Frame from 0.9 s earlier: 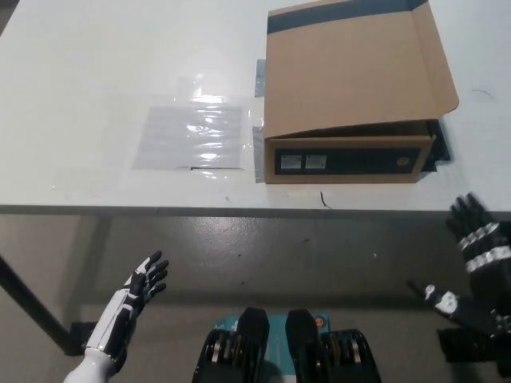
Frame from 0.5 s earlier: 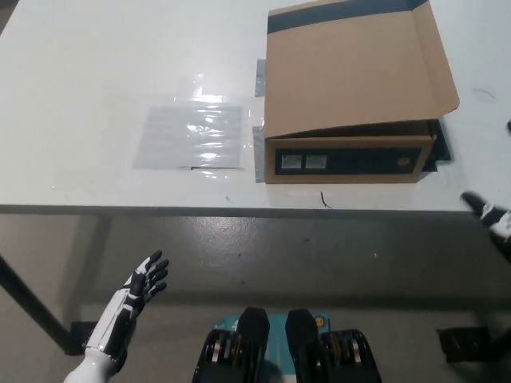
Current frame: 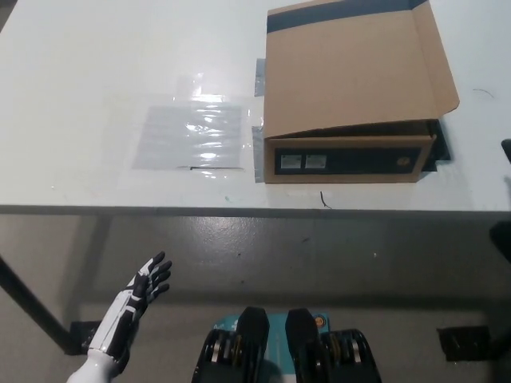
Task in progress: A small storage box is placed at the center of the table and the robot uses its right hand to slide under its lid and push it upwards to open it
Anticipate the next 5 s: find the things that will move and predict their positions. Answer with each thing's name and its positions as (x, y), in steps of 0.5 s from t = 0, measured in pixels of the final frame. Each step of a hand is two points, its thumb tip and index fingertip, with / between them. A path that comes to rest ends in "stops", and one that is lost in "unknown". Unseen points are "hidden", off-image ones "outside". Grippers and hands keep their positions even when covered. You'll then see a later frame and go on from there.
brown cardboard box lid: (354, 69) (354, 69) (354, 69) (354, 69) (354, 62) (350, 48) (335, 37) (262, 38) (196, 60) (201, 96) (180, 63)
left robot hand: (144, 276)/(163, 254) (145, 278)/(165, 255) (146, 280)/(166, 257) (147, 281)/(166, 257) (147, 282)/(167, 258) (149, 282)/(169, 259) (149, 282)/(169, 259) (150, 281)/(170, 257) (153, 278)/(173, 252) stops
right robot hand: (504, 142)/(509, 96) (492, 124)/(496, 100) (470, 118)/(471, 100) (456, 114)/(463, 95) (442, 106)/(451, 84) (408, 88)/(417, 67) (361, 59)/(380, 41) (250, 43)/(264, 28) (164, 106)/(193, 51) (160, 139)/(188, 77) (187, 34)/(223, 10)

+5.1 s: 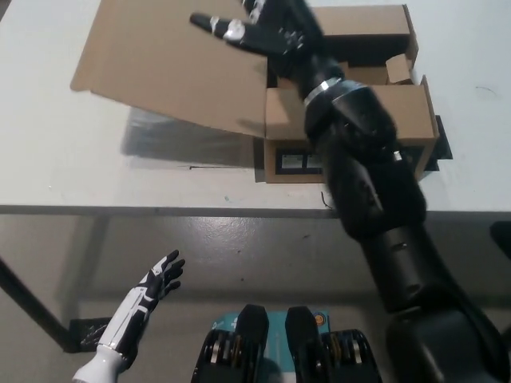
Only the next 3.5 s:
left robot hand: (157, 277)/(177, 252) (157, 280)/(177, 255) (154, 284)/(174, 260) (151, 286)/(171, 262) (150, 286)/(170, 261) (149, 285)/(169, 260) (147, 281)/(168, 256) (147, 279)/(168, 255)
right robot hand: (191, 18)/(228, 0) (317, 49)/(347, 0) (401, 226)/(451, 149) (407, 316)/(470, 232) (388, 330)/(444, 251) (385, 330)/(438, 252) (383, 328)/(435, 251) (378, 327)/(429, 250)

